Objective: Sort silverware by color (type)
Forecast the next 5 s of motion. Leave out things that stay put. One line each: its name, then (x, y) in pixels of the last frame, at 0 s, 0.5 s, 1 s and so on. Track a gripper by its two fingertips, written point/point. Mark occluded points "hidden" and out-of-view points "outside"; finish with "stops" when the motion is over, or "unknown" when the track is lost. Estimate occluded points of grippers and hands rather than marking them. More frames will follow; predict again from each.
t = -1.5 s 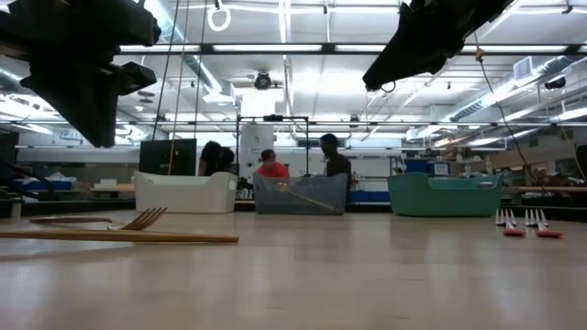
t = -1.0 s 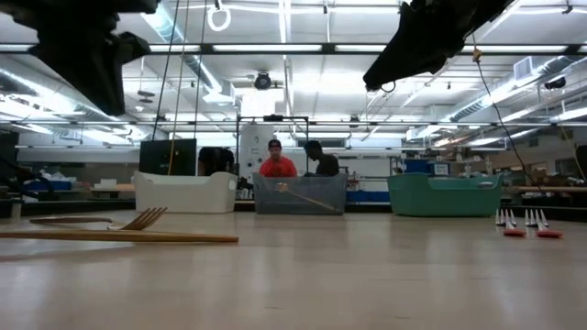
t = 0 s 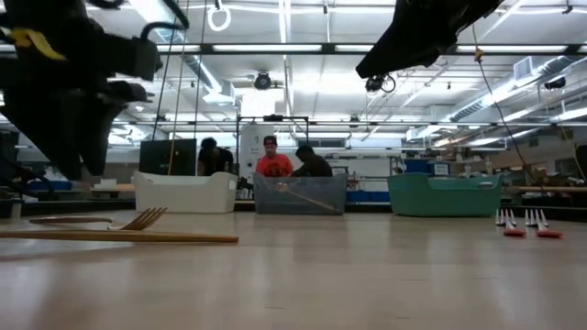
gold fork: (106, 221) (106, 221) (106, 221) (101, 221) (98, 217) (139, 192) (201, 152) (262, 113) (282, 83) (298, 55) (306, 33)
robot's left gripper: (96, 174)/(74, 180) (113, 196)/(89, 199) (116, 209)/(91, 214) (106, 223)/(80, 229) (91, 227)/(87, 227) (155, 194)/(153, 195) (222, 148)/(221, 148) (271, 106)/(271, 106) (294, 69)/(294, 69) (305, 38)/(305, 37) (310, 2)/(310, 1)
robot's right gripper: (359, 74)/(361, 77) (359, 71)/(360, 75) (358, 67)/(359, 72) (358, 61)/(359, 66) (358, 60)/(358, 65) (357, 63)/(358, 67) (360, 71)/(361, 74) (365, 80)/(365, 81) (365, 98)/(365, 98) (351, 96)/(353, 97) (347, 84)/(351, 85)

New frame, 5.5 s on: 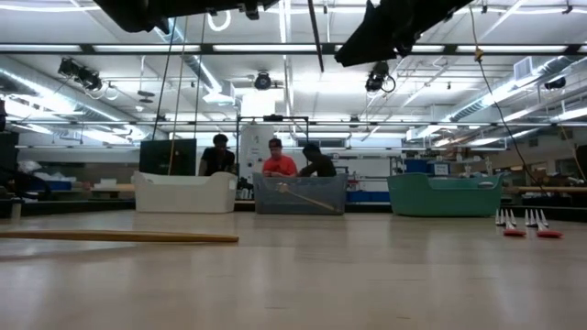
gold fork: (313, 11) (314, 8) (316, 8) (318, 7) (320, 6) (322, 11) (322, 14) (324, 27) (327, 54) (322, 65) (300, 73)
robot's left gripper: outside outside outside outside outside outside outside (293, 39)/(294, 30) (264, 78)/(259, 69) (249, 106)/(246, 102) (270, 91)/(273, 83)
robot's right gripper: (336, 60)/(342, 65) (331, 54)/(337, 60) (330, 53)/(336, 60) (322, 28)/(328, 35) (309, 18)/(314, 23) (307, 23)/(308, 24) (308, 27)/(309, 28) (317, 53)/(317, 54) (320, 80)/(320, 80) (321, 90)/(322, 91) (298, 106)/(298, 107)

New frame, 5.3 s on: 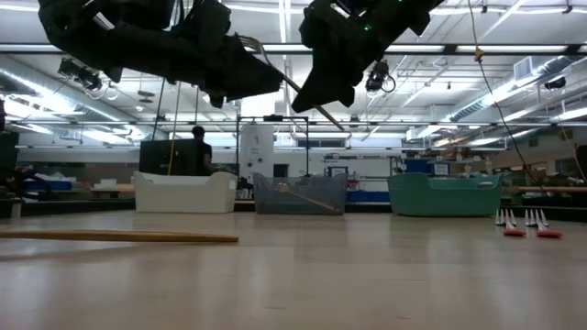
gold fork: (286, 78) (279, 60) (277, 58) (276, 53) (276, 49) (276, 49) (277, 49) (278, 54) (279, 65) (285, 80) (296, 102)
robot's left gripper: (279, 88)/(282, 79) (283, 69)/(286, 58) (285, 59)/(285, 57) (283, 63)/(284, 61) (282, 42)/(282, 39) (281, 38)/(282, 36) (281, 38)/(283, 33) (280, 65)/(285, 56) (277, 90)/(281, 82) (264, 84)/(267, 76) (261, 51)/(260, 42)
robot's right gripper: (293, 107)/(293, 109) (283, 92)/(284, 94) (282, 92)/(283, 93) (288, 87)/(292, 89) (284, 63)/(291, 61) (284, 58)/(284, 58) (284, 61)/(285, 61) (289, 67)/(290, 67) (298, 87)/(298, 86) (302, 97)/(302, 97) (309, 114)/(310, 113)

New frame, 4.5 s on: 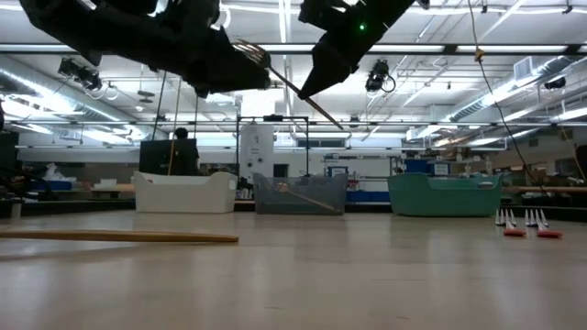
gold fork: (285, 80) (296, 102) (298, 111) (297, 114) (294, 127) (290, 154) (296, 169) (298, 170) (299, 172) (300, 177) (301, 186)
robot's left gripper: (264, 84)/(267, 76) (261, 51)/(260, 42) (265, 38)/(263, 27) (258, 19)/(254, 6) (258, 19)/(254, 6) (257, 21)/(254, 8) (244, 48)/(243, 40) (234, 51)/(234, 43) (233, 53)/(233, 45) stops
robot's right gripper: (302, 97)/(302, 97) (309, 114)/(310, 113) (309, 120)/(310, 119) (308, 124)/(308, 123) (303, 136)/(304, 136) (299, 162)/(299, 162) (308, 177)/(309, 177) (311, 180)/(312, 179) (311, 166)/(312, 166) (309, 189)/(311, 189) (309, 197)/(313, 198)

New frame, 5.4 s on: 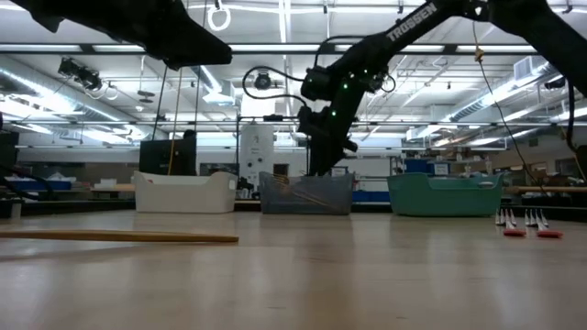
robot's left gripper: (231, 60)/(230, 52) (213, 97)/(211, 93) (177, 126)/(170, 116) (145, 139)/(136, 124) (120, 149)/(107, 132) (116, 160)/(101, 147) (110, 181)/(97, 171) (77, 186)/(48, 177) (73, 182)/(41, 169) (83, 180)/(62, 165) (69, 219)/(41, 213)
robot's right gripper: (309, 173)/(317, 175) (289, 136)/(295, 140) (266, 138)/(271, 142) (261, 136)/(267, 140) (257, 123)/(263, 125) (263, 142)/(271, 139) (278, 153)/(286, 148) (283, 160)/(291, 154) (282, 159)/(291, 153) (291, 159)/(299, 151) (290, 159)/(299, 151)

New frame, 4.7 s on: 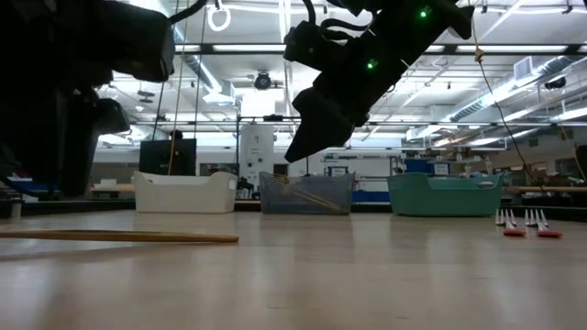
gold fork: (96, 236) (96, 236) (96, 236) (96, 236) (96, 226) (95, 217) (117, 201) (153, 186) (208, 160) (245, 139) (264, 130)
robot's left gripper: (72, 192)/(46, 180) (70, 227)/(42, 225) (57, 241)/(26, 242) (43, 252)/(17, 255) (50, 251)/(45, 252) (70, 227)/(66, 228) (110, 204)/(106, 205) (154, 186)/(151, 188) (202, 162)/(200, 166) (247, 134)/(245, 138) (251, 127)/(249, 131)
robot's right gripper: (290, 159)/(299, 151) (291, 160)/(299, 152) (290, 160)/(298, 153) (290, 161)/(298, 154) (290, 161)/(298, 154) (290, 160)/(297, 152) (285, 157)/(291, 149) (272, 141)/(278, 137) (268, 123)/(273, 127) (271, 123)/(278, 133) (276, 126)/(283, 141)

